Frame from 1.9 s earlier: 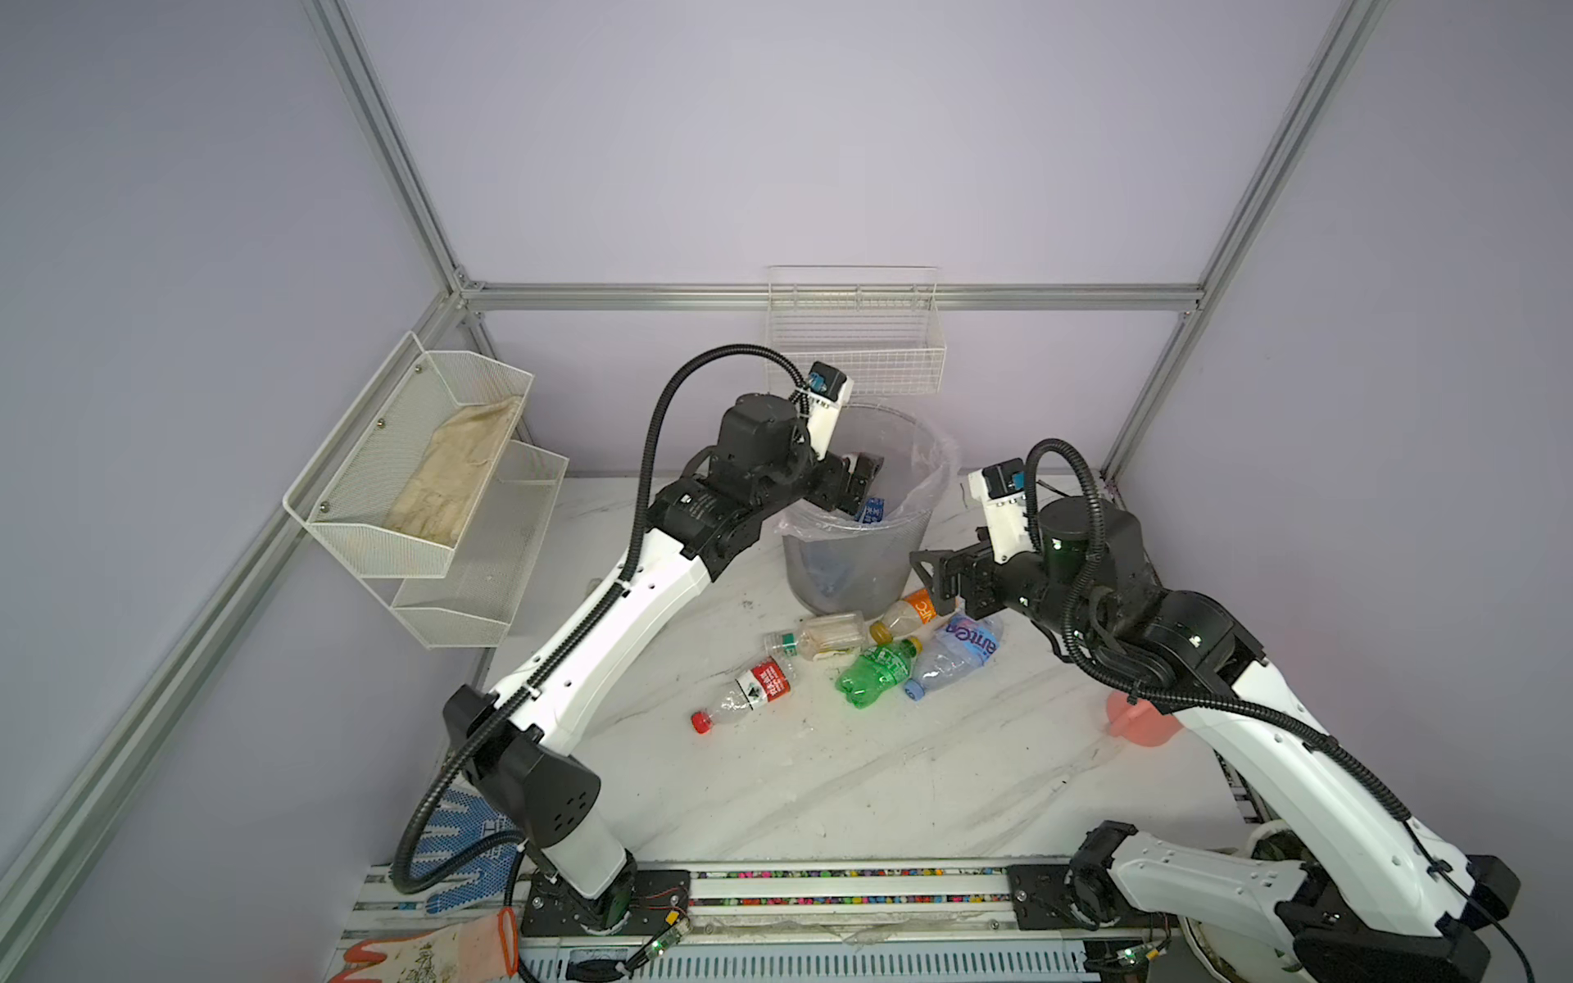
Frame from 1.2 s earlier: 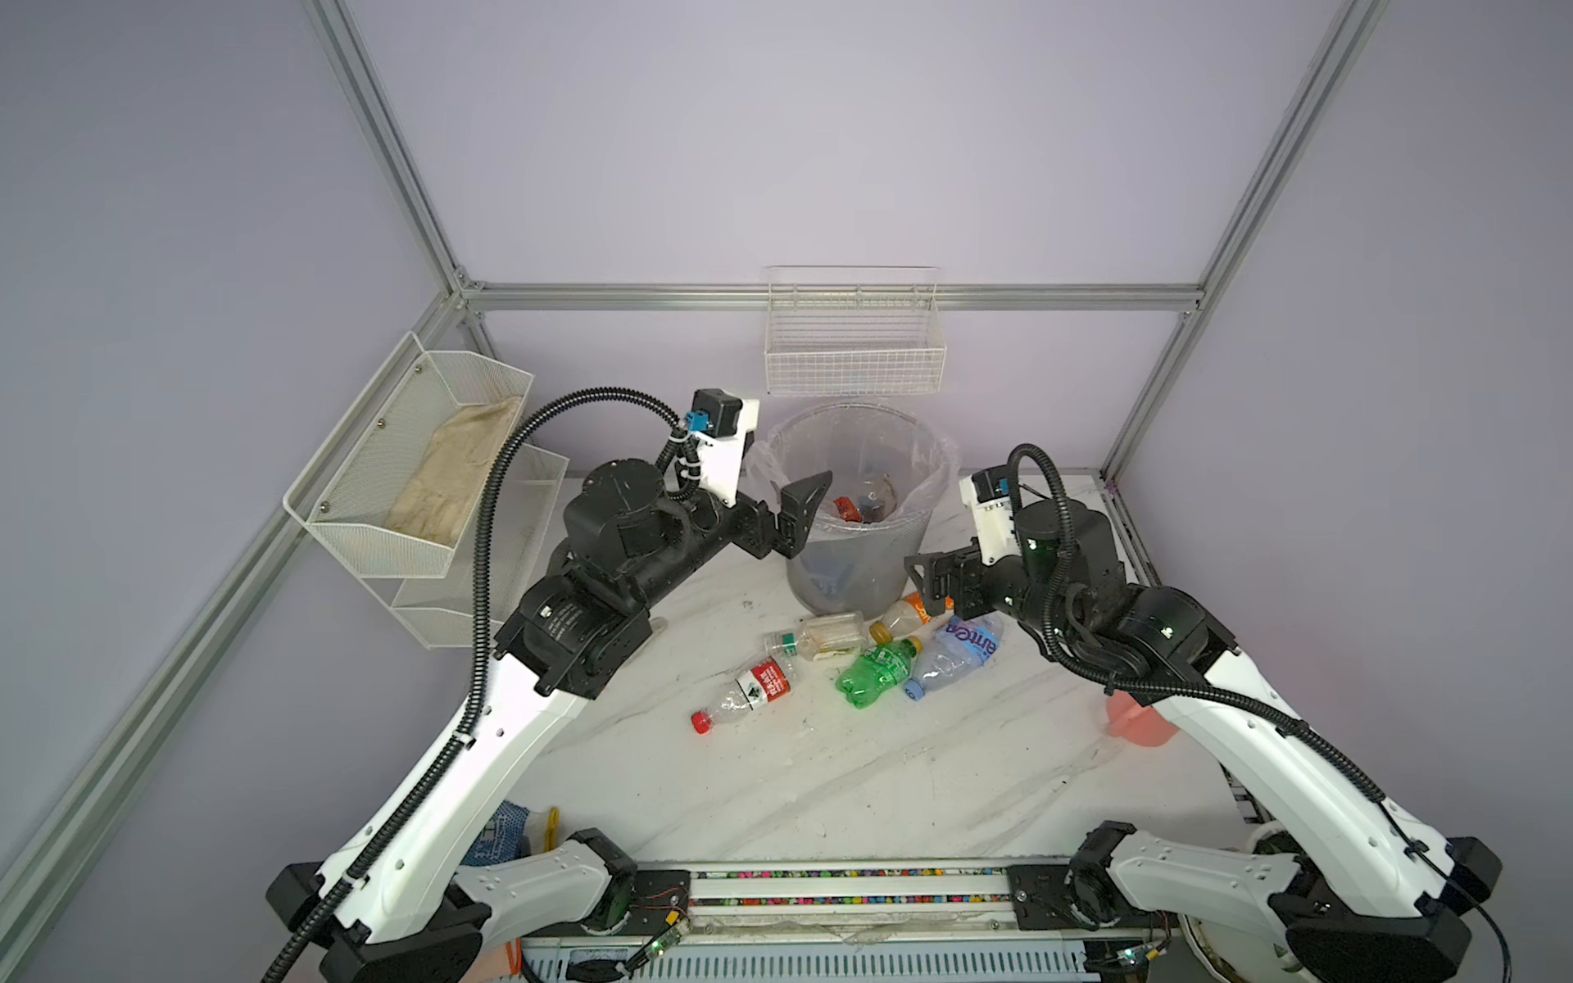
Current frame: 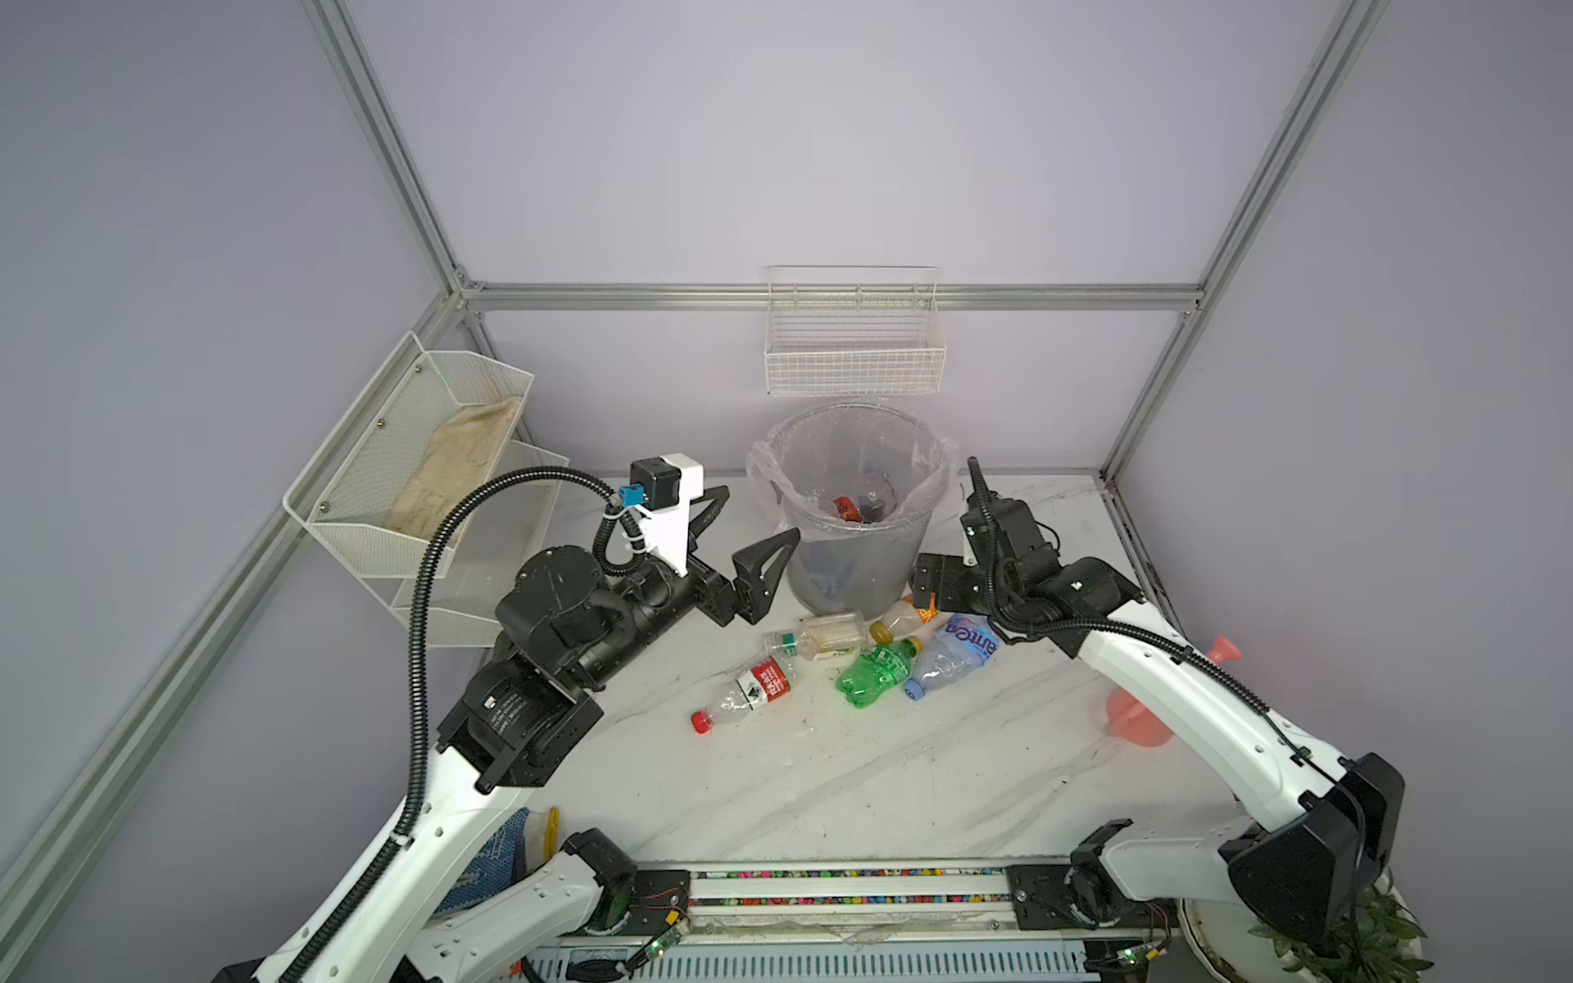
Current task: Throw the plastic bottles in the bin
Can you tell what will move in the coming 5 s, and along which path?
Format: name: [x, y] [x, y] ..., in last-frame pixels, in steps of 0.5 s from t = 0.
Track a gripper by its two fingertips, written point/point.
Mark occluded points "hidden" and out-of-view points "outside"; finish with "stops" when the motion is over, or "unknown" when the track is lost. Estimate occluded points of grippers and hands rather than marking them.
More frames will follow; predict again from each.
large clear bottle with blue-purple label: [954, 651] [954, 651] [954, 651] [954, 651] [955, 650] [955, 649] [961, 649] [979, 635] [1024, 575] [1073, 519] [1097, 493]
robot's left gripper: [730, 492]/[796, 532] [729, 506]/[791, 545] [728, 518]/[790, 556] [730, 526]/[792, 563] [724, 546]/[786, 583] [718, 553]/[779, 588] [722, 563]/[783, 597] [725, 573]/[784, 606] stops
robot's right gripper: [912, 576]/[975, 583] [926, 590]/[988, 604] [943, 604]/[1002, 626] [950, 616]/[1005, 642] [945, 631]/[997, 659] [941, 637]/[989, 666] [948, 639]/[973, 656] [967, 635]/[985, 648] [1007, 570]/[1025, 581] [1059, 508]/[1078, 516] [1066, 495]/[1085, 501]

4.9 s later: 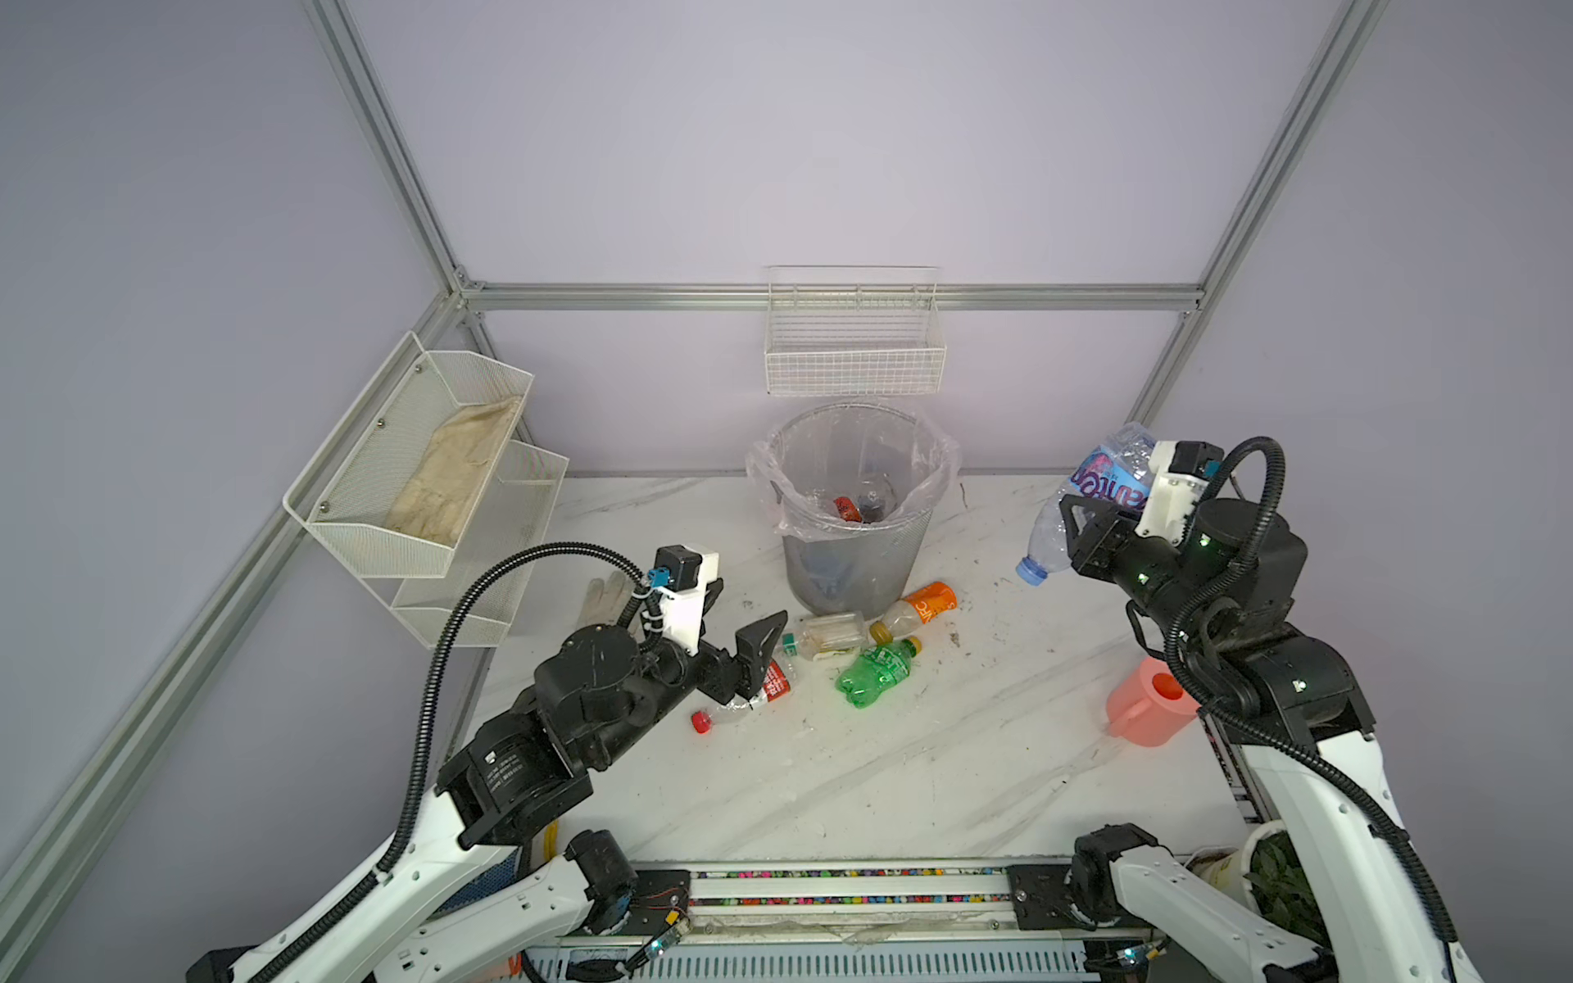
large clear bottle with blue-purple label: [1096, 496] [1102, 477] [1106, 458] [1100, 442] [1066, 446] [980, 463] [937, 455] [908, 463] [878, 477] [848, 491] [845, 491]
robot's right gripper: [1065, 499]/[1084, 505] [1070, 478]/[1088, 481] [1066, 461]/[1083, 462] [1061, 451]/[1078, 452] [1036, 455]/[1052, 455] [940, 482]/[957, 479] [899, 473]/[919, 468] [843, 426]/[863, 422] [815, 449]/[885, 433] [838, 446]/[910, 432] [858, 465]/[931, 448]

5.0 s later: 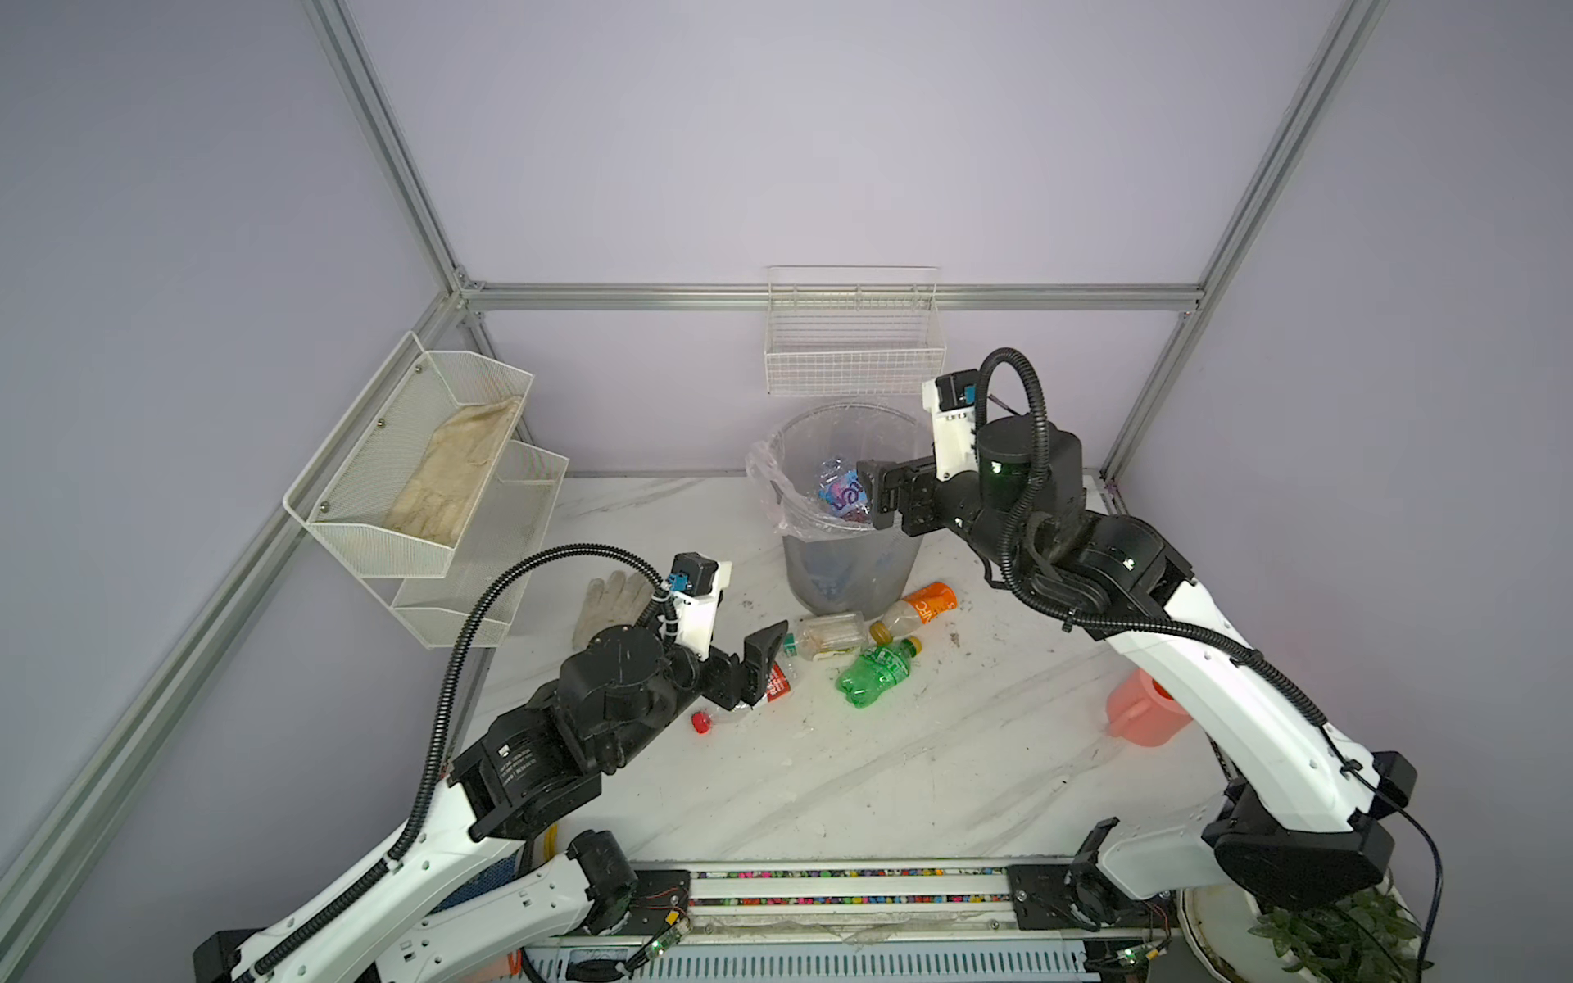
clear bottle with red label and cap: [747, 693] [747, 693] [747, 693] [747, 693] [747, 693] [747, 693] [758, 702] [759, 700] [748, 684] [745, 630] [754, 572]
robot's left gripper: [725, 595]/[786, 625] [732, 604]/[794, 633] [718, 613]/[778, 629] [720, 631]/[777, 637] [733, 649]/[786, 654] [734, 670]/[786, 675] [745, 694]/[794, 701] [752, 705]/[779, 710] [742, 681]/[768, 686] [740, 621]/[767, 628] [752, 566]/[779, 577]
robot's right gripper: [857, 468]/[930, 451] [835, 519]/[904, 494] [840, 541]/[909, 514] [849, 589]/[913, 559] [851, 603]/[914, 573] stops

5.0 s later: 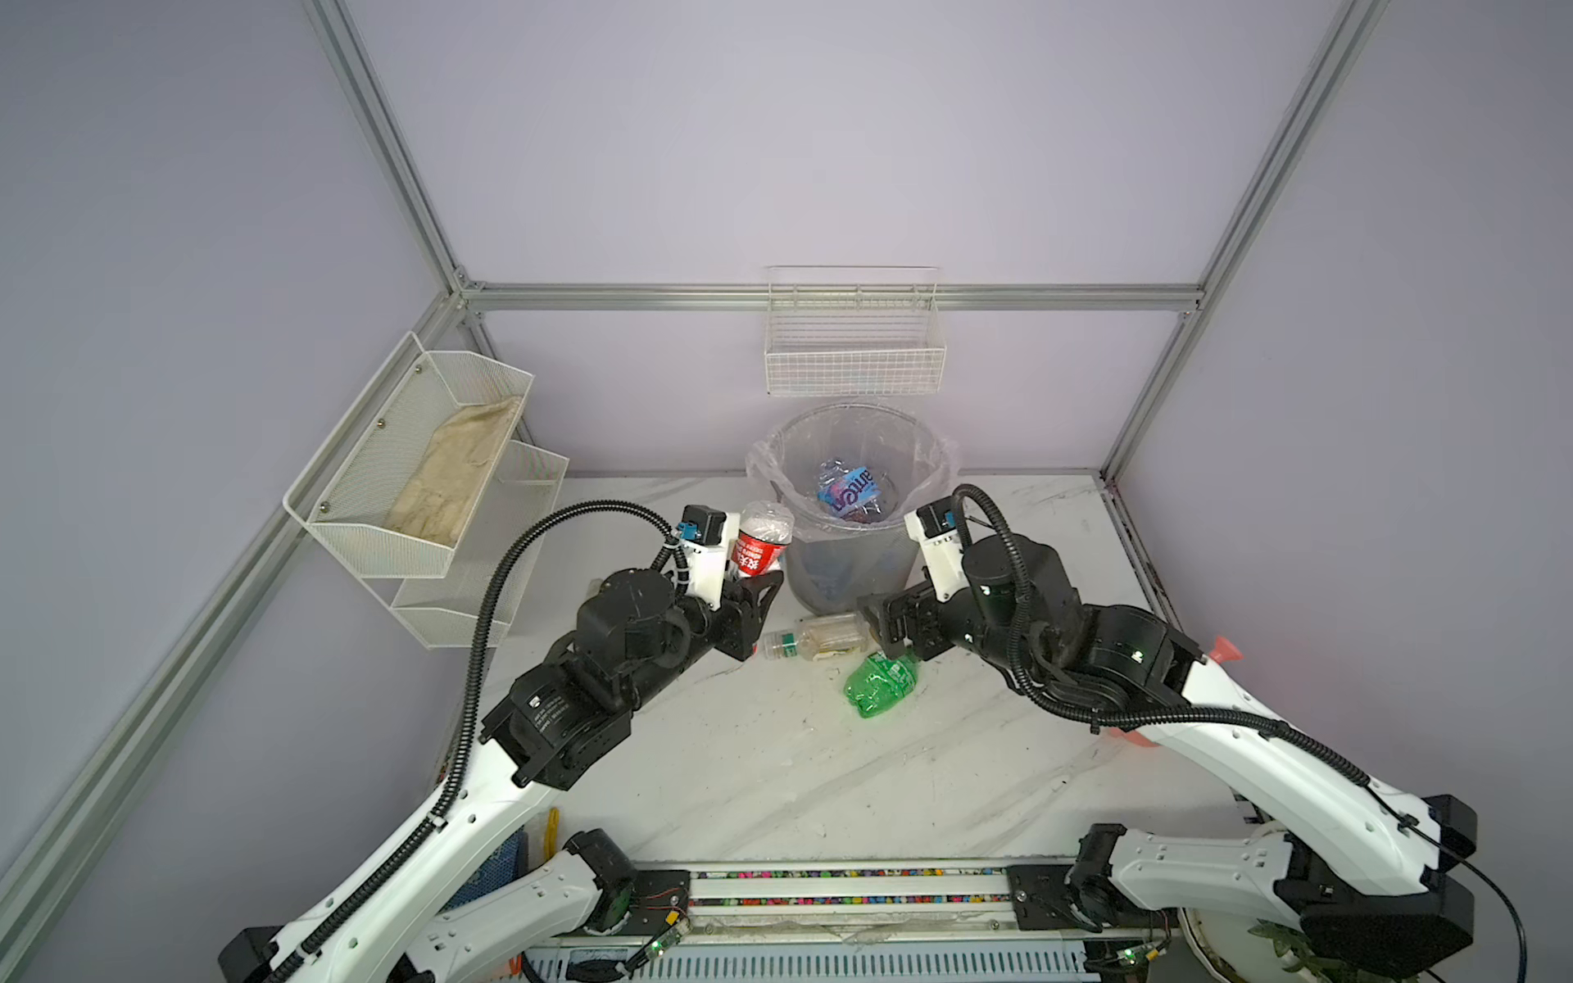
clear bottle with red label and cap: [755, 568] [762, 525] [742, 501] [753, 460] [824, 409] [897, 431] [895, 455] [897, 467] stops
robot's left gripper: [754, 563]/[781, 575] [761, 521]/[788, 539] [748, 491]/[775, 513] [745, 459]/[773, 485] [843, 385]/[871, 404] [849, 373]/[919, 405] [790, 345]/[871, 387] [772, 381]/[852, 429] [763, 418]/[835, 462] [739, 452]/[809, 494] [725, 484]/[793, 523]
robot's right gripper: [859, 602]/[922, 574] [863, 603]/[927, 575] [865, 603]/[928, 575] [869, 600]/[933, 573] [877, 599]/[941, 572] [899, 599]/[964, 573] [887, 602]/[953, 576] [883, 601]/[950, 577] [886, 597]/[953, 575] [881, 601]/[951, 585] [881, 615]/[949, 604]

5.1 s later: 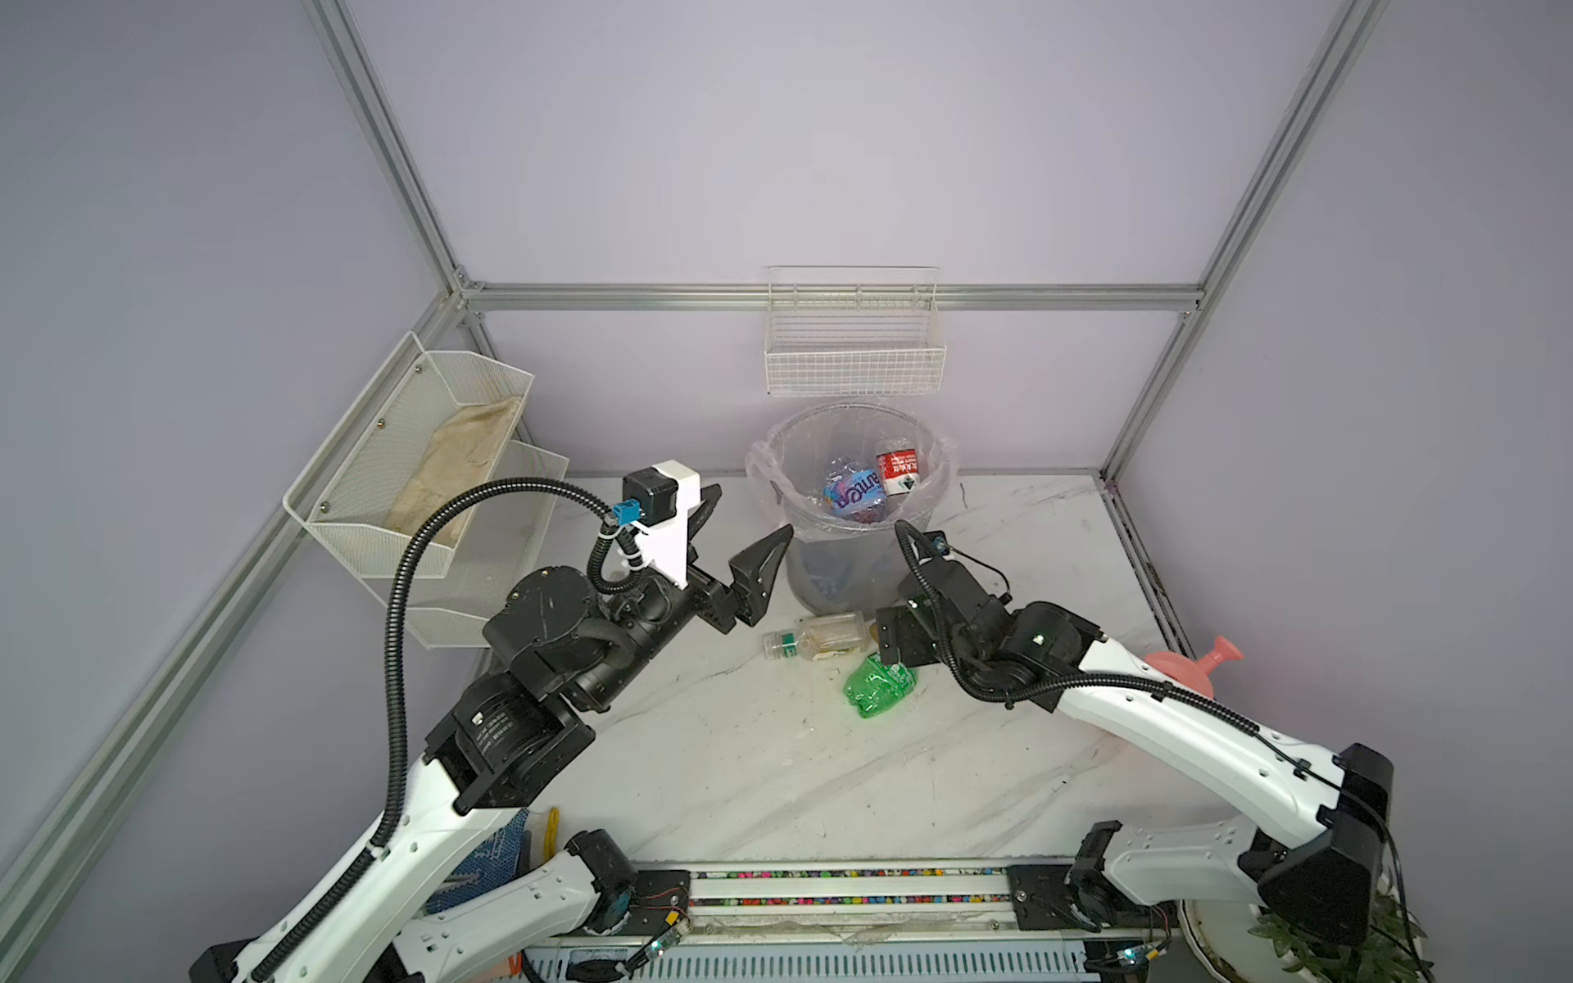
green plastic bottle: [882, 681] [882, 681] [882, 681] [882, 681] [882, 681] [886, 682] [896, 685] [903, 685] [909, 683] [957, 632] [1004, 580]
robot's left gripper: [723, 490]/[790, 529] [713, 505]/[779, 542] [710, 521]/[775, 554] [702, 527]/[766, 559] [699, 531]/[763, 563] [696, 531]/[760, 562] [697, 532]/[761, 563] [696, 532]/[759, 562] [698, 538]/[760, 567] [702, 555]/[761, 580] [708, 559]/[766, 584]
robot's right gripper: [879, 623]/[947, 612] [878, 642]/[943, 641] [879, 653]/[941, 664] [868, 666]/[926, 686] [863, 658]/[917, 684] [869, 665]/[921, 695] [873, 671]/[911, 695] [885, 674]/[900, 685] [893, 673]/[908, 682] [912, 622]/[928, 629] [966, 560]/[984, 566]

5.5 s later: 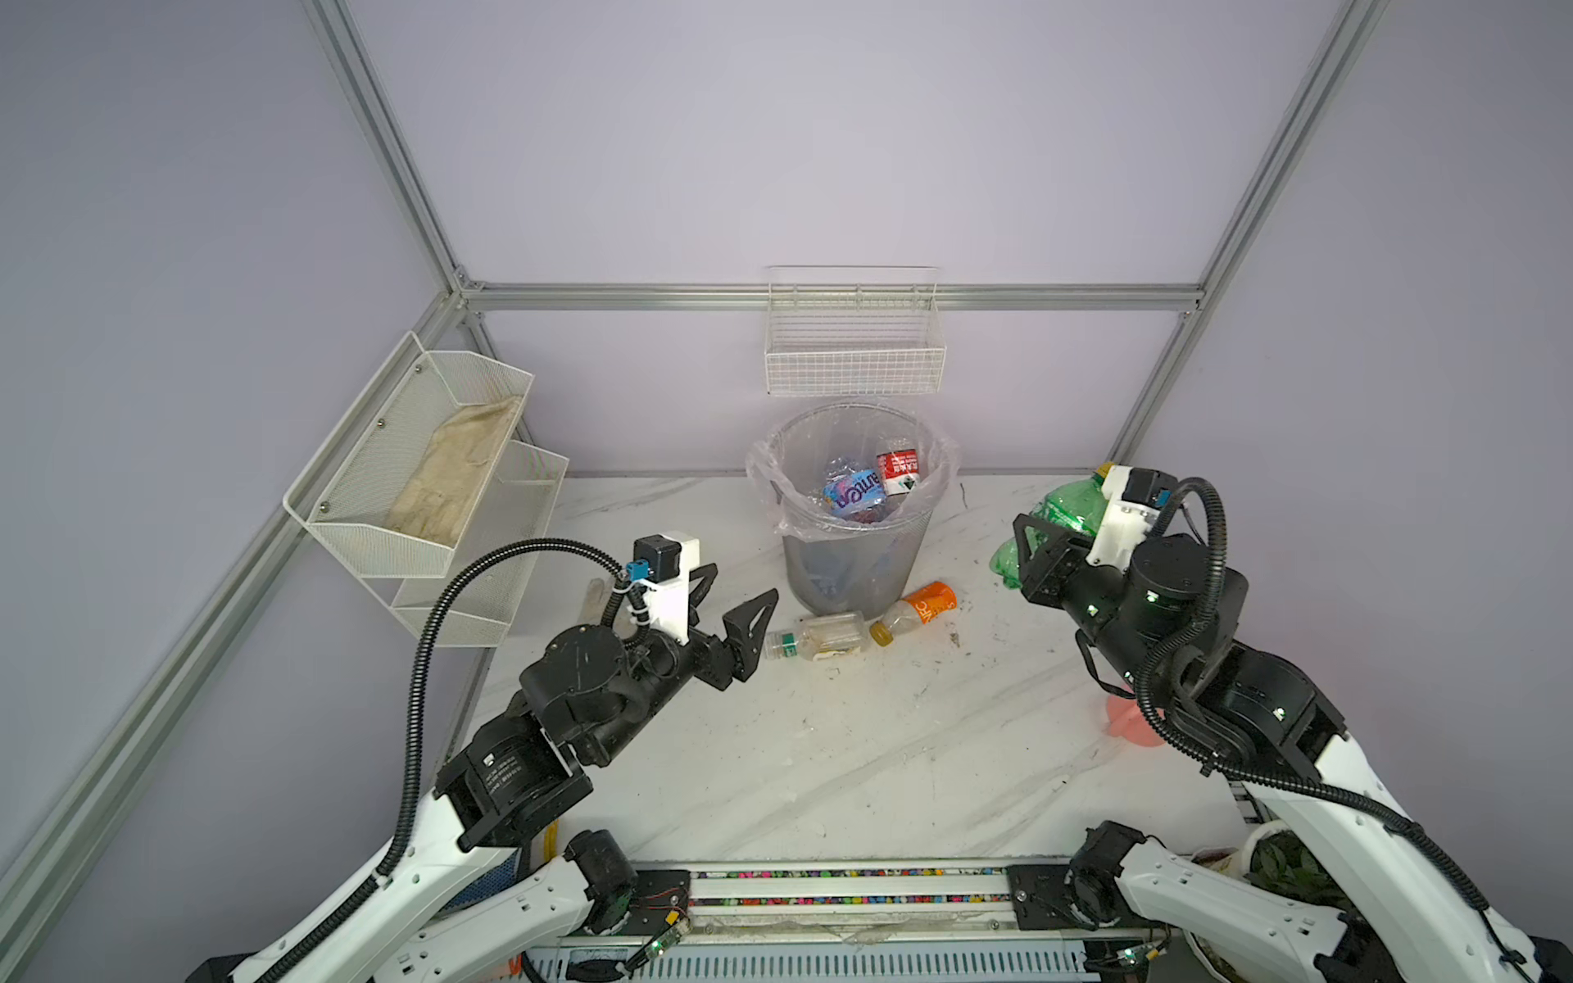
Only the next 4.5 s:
green plastic bottle: [1052, 528] [967, 507] [882, 485] [809, 469] stops
robot's left gripper: [719, 568]/[776, 593] [726, 572]/[784, 598] [734, 575]/[791, 601] [732, 576]/[790, 602] [735, 576]/[793, 603] [745, 587]/[804, 614] [763, 599]/[821, 627] [758, 610]/[814, 632] [755, 616]/[808, 631] [763, 627]/[814, 639]
robot's right gripper: [1018, 519]/[1036, 524] [1029, 470]/[1048, 475] [875, 400]/[906, 404] [870, 433]/[940, 438] [881, 442]/[950, 444] [878, 449]/[946, 449] [854, 475]/[922, 469] [859, 501]/[928, 489] [873, 537]/[941, 520] [886, 574]/[952, 555]

